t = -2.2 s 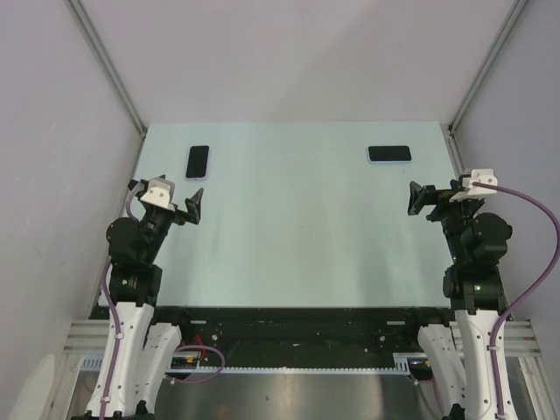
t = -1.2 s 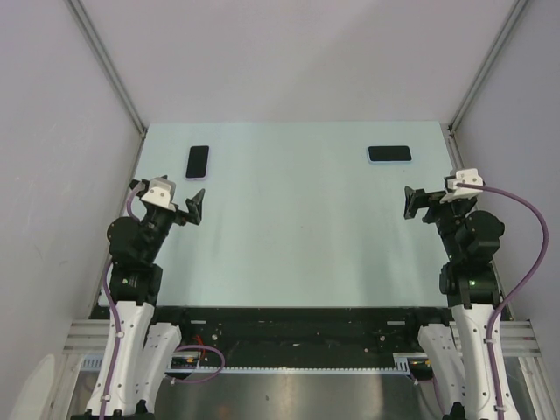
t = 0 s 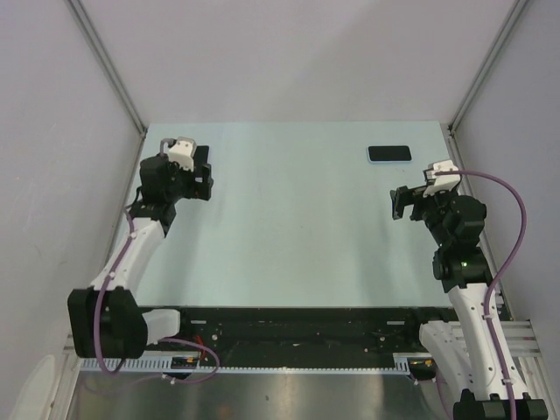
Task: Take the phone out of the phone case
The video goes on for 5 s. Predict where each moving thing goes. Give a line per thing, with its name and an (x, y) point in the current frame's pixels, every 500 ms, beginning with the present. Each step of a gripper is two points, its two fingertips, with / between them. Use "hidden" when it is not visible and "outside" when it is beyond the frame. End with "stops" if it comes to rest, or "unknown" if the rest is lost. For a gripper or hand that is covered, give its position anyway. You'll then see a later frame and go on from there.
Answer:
black phone in a pale case: (198, 163) (198, 163) (198, 163) (198, 163) (198, 163) (198, 163) (198, 163) (198, 163) (198, 163) (198, 167) (211, 178)
robot's left gripper: (182, 174)/(211, 180) (186, 165)/(213, 170) (186, 164)/(213, 167) (180, 166)/(206, 168) (183, 167)/(208, 169) (184, 168)/(209, 169) (184, 170)/(209, 170) (186, 173)/(210, 173) (188, 173)/(208, 173) (189, 176)/(208, 176) (199, 190)/(219, 190)

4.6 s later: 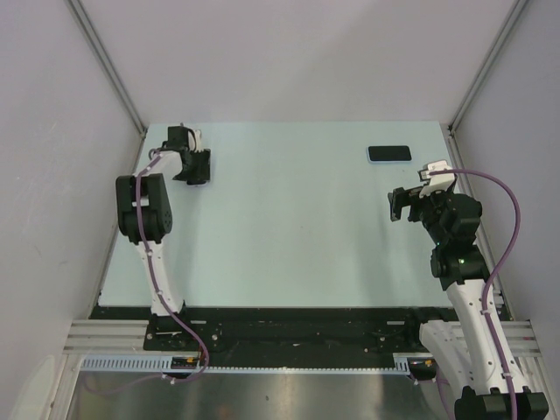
black phone in a pale case: (199, 168) (216, 182) (233, 196) (246, 197) (257, 197) stops
robot's left gripper: (189, 179)/(209, 179) (204, 194)/(224, 194) (224, 207)/(244, 209) (232, 209)/(256, 212) (254, 211)/(276, 215) (266, 211)/(285, 220) (238, 185)/(257, 201) (206, 193)/(227, 207) (204, 213)/(225, 229) (200, 215)/(222, 230) (199, 214)/(222, 228)
robot's right gripper: (389, 194)/(422, 184) (389, 194)/(423, 184) (390, 193)/(423, 184) (391, 193)/(424, 184) (391, 193)/(424, 184) (387, 195)/(420, 185) (364, 212)/(391, 194) (312, 206)/(329, 187) (264, 192)/(279, 175) (263, 204)/(277, 188) (261, 207)/(275, 189)

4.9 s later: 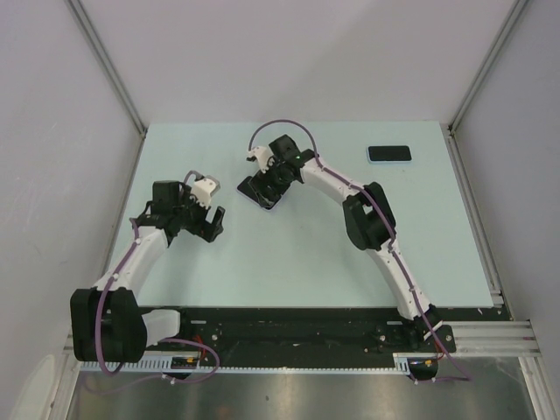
black phone in a pale case: (260, 193) (258, 194) (262, 201) (275, 219) (283, 228) (286, 231) (287, 232) (287, 232) (288, 232) (293, 230) (295, 221)
robot's left gripper: (199, 214)/(222, 229) (199, 213)/(222, 228) (199, 214)/(222, 229) (203, 216)/(224, 230) (218, 205)/(237, 212) (222, 198)/(241, 203) (222, 198)/(241, 203) (222, 198)/(241, 202) (223, 198)/(241, 203) (229, 203)/(246, 206) (241, 204)/(255, 208)
robot's right gripper: (262, 206)/(275, 189) (259, 210)/(270, 194) (264, 215)/(274, 198) (281, 235)/(289, 216) (293, 247)/(300, 227) (285, 244)/(296, 223) (282, 245)/(293, 223) (283, 244)/(293, 224) (284, 244)/(292, 224) (293, 243)/(300, 222) (294, 228)/(302, 205)

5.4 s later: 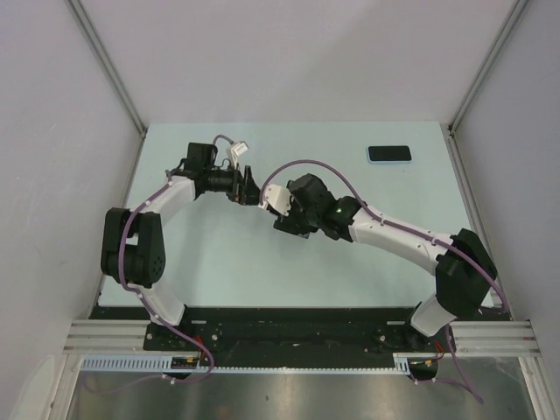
black phone in a pale case: (289, 217) (284, 214) (280, 211) (279, 210) (278, 210) (279, 210) (281, 213) (284, 205) (288, 184) (298, 180) (306, 190)
robot's left gripper: (260, 197)/(270, 202) (274, 204)/(282, 210) (278, 207)/(283, 211) (279, 209)/(283, 212) (281, 210)/(282, 211) (281, 212)/(282, 212) (279, 216)/(280, 217) (277, 211)/(278, 212) (286, 178)/(287, 179) (294, 186)/(294, 186) (302, 193)/(302, 193)
robot's right gripper: (294, 224)/(302, 199) (288, 225)/(296, 200) (285, 223)/(293, 198) (283, 222)/(290, 197) (283, 221)/(290, 196) (284, 222)/(290, 197) (284, 222)/(292, 190) (315, 194)/(334, 166) (341, 168)/(359, 152) (333, 163)/(343, 152) (328, 166)/(336, 159)

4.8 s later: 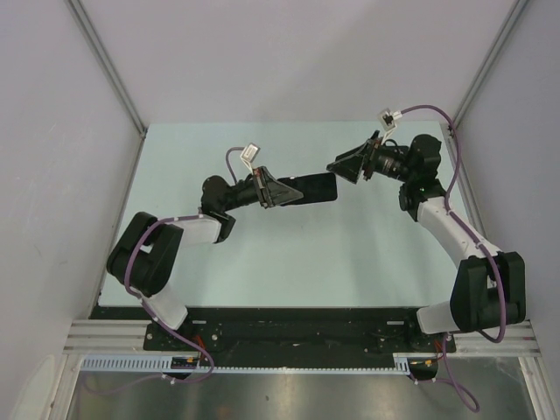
black phone in a pale case: (306, 190) (306, 190) (305, 190) (305, 189) (304, 192) (303, 190) (298, 184) (296, 182) (299, 185) (302, 186) (304, 190)
robot's left gripper: (302, 193)/(302, 193) (302, 193)/(302, 194) (302, 193)/(302, 193) (301, 193)/(301, 193) (301, 195)/(301, 195) (300, 194)/(300, 195) (293, 186)/(293, 186) (293, 186)/(293, 186) (297, 190)/(297, 190) (300, 191)/(300, 191) (307, 199)/(307, 199)
robot's right gripper: (328, 166)/(336, 158) (329, 168)/(333, 164) (326, 172)/(328, 169) (328, 169)/(329, 168) (327, 167)/(328, 167) (325, 166)/(326, 168) (326, 168)/(327, 169) (320, 176)/(323, 174) (315, 182)/(315, 181) stops

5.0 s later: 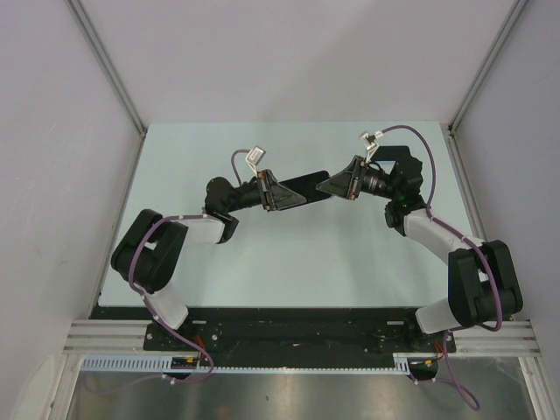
robot's right gripper: (316, 185)/(317, 185) (319, 184)/(319, 184) (323, 182)/(323, 182) (321, 182)/(322, 182) (320, 183)/(320, 183) (326, 175)/(328, 174) (327, 170)/(329, 170) stops

